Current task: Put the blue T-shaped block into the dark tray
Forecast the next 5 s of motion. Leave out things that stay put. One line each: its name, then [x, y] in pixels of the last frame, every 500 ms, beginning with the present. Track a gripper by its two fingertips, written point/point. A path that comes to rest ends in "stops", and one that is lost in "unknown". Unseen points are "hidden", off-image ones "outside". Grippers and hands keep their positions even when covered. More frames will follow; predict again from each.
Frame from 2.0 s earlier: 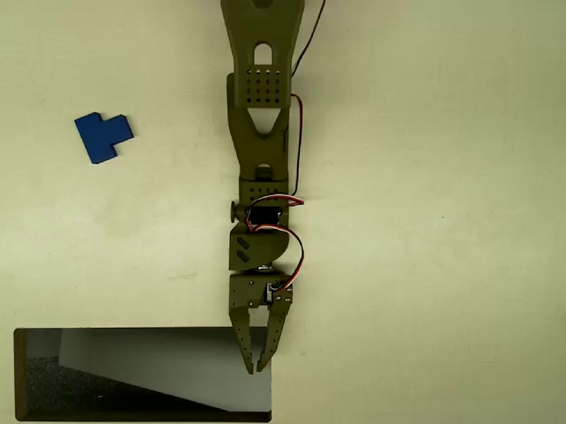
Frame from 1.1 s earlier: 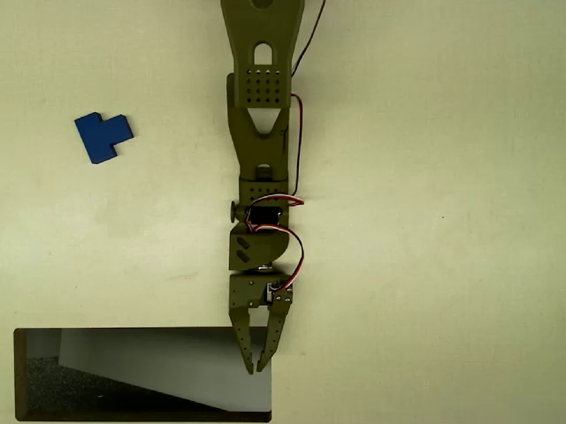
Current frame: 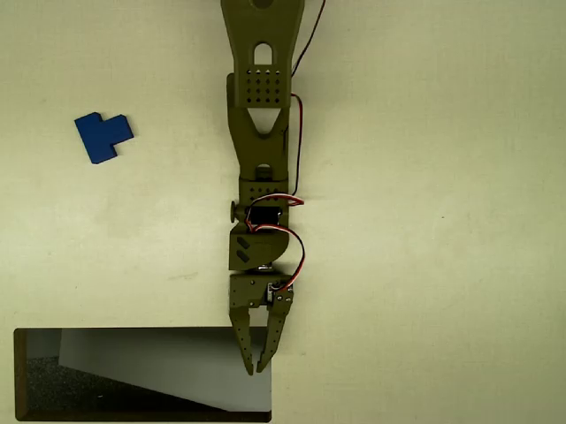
blue T-shaped block: [103, 137] [103, 137] [103, 137] [103, 137] [120, 137] [166, 166] [192, 207] [219, 261] [236, 291] [252, 327] [260, 344]
olive green robot gripper: [251, 374]/[259, 372] [209, 342]/[219, 343] [105, 160]/[114, 159] [45, 88]/[52, 85] [81, 123]/[87, 120] [149, 152]/[155, 149] [179, 193]/[186, 189] [202, 249]/[209, 246] [226, 276]/[233, 273] [227, 336]/[234, 335] [243, 362]/[250, 363]

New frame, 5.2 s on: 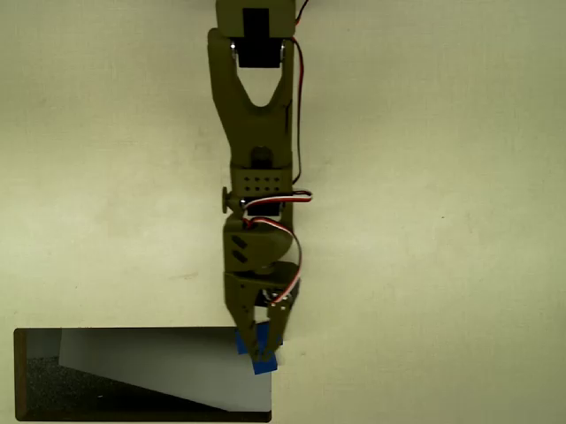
olive green robot gripper: [257, 360]/[265, 361] [305, 334]/[313, 333] [293, 344]/[301, 342] [279, 362]/[287, 360] [272, 375]/[280, 372] stops

